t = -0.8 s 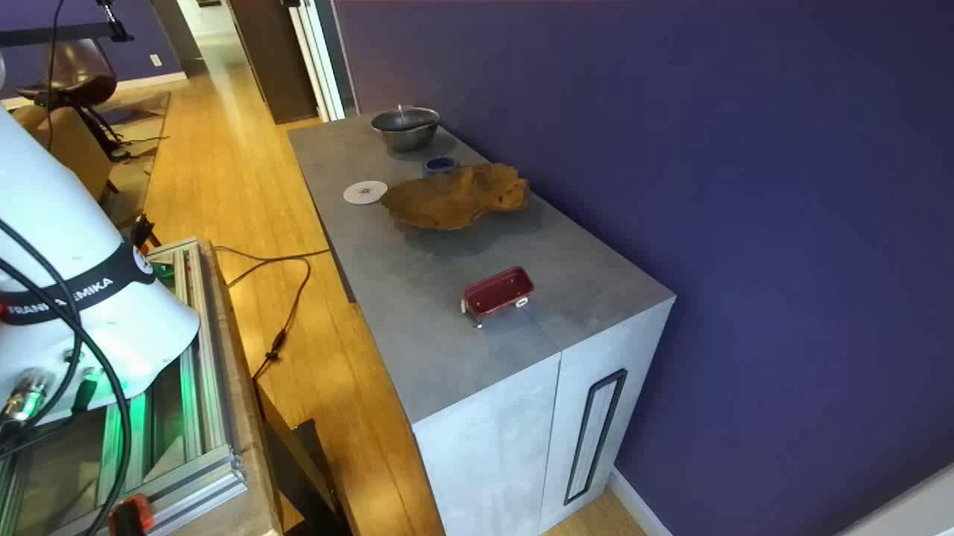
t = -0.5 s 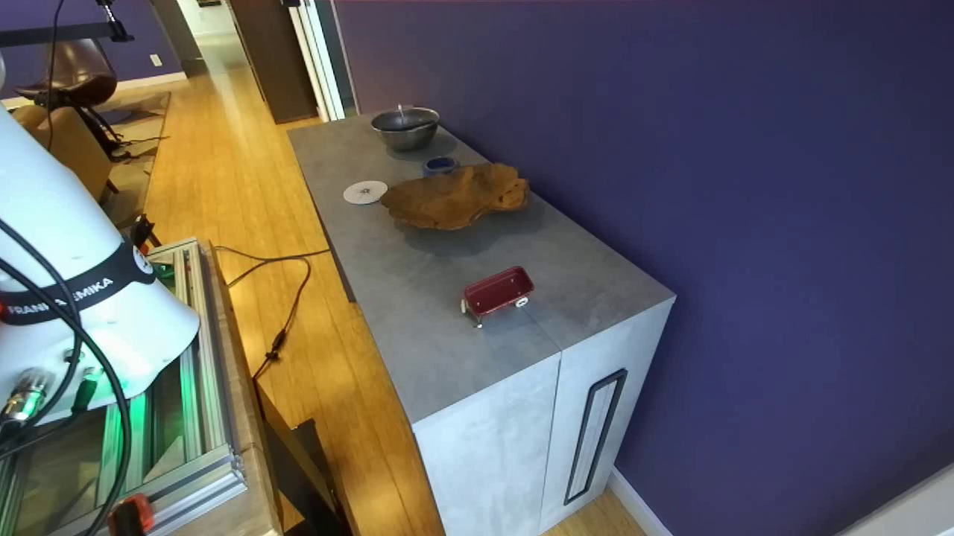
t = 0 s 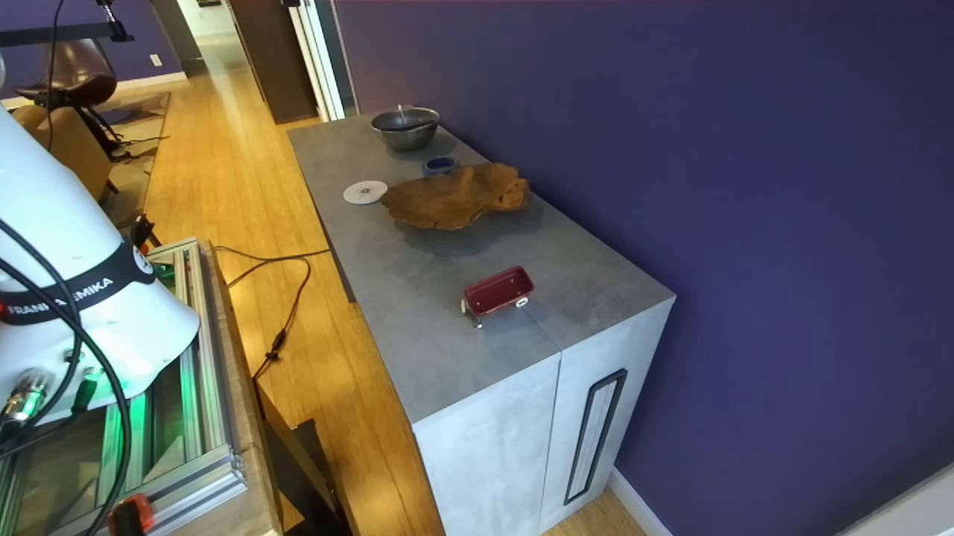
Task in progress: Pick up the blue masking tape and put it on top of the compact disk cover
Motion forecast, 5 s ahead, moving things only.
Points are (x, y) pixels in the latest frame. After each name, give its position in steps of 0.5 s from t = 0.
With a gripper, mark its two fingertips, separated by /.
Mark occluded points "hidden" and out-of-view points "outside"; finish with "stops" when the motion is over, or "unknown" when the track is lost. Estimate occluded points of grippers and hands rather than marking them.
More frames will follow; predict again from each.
blue masking tape roll: (440, 168) (440, 168) (440, 168) (440, 168) (440, 168) (440, 168) (440, 168) (440, 168) (440, 168) (416, 155) (371, 155)
gripper: outside/(297, 6) (369, 35)/(329, 30) (374, 65)/(335, 54) (381, 112)/(342, 104) (415, 152)/(378, 153) (419, 156)/(383, 155) (423, 156)/(390, 156) (438, 165)/(412, 166) (431, 171)/(423, 172) (405, 157)/(401, 158) (360, 159)/(355, 159)

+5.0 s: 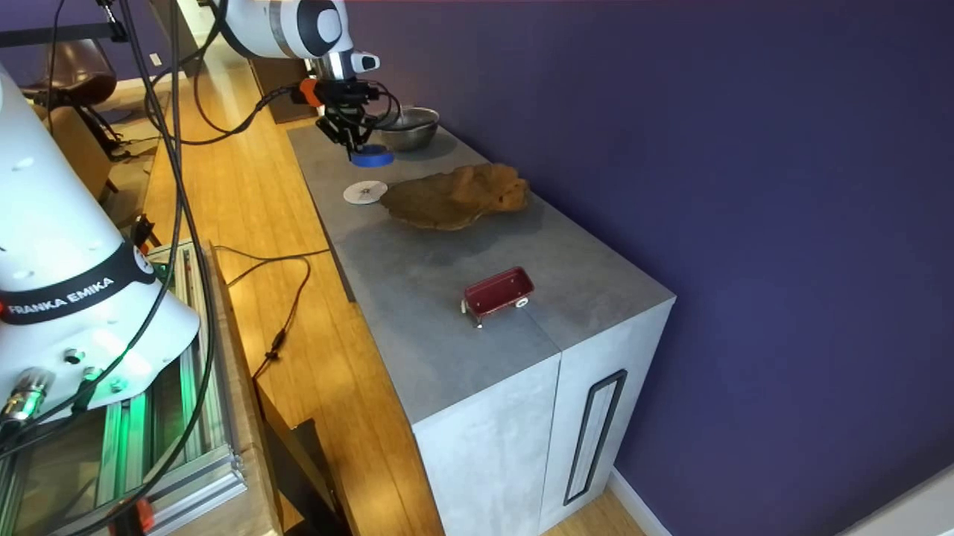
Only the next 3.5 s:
blue masking tape roll: (371, 155) (367, 165) (363, 176) (361, 180) (360, 182) stops
gripper: (360, 159)/(355, 159) (340, 167)/(335, 166) (348, 179)/(343, 179) (344, 183)/(339, 183) (348, 185)/(343, 185) stops

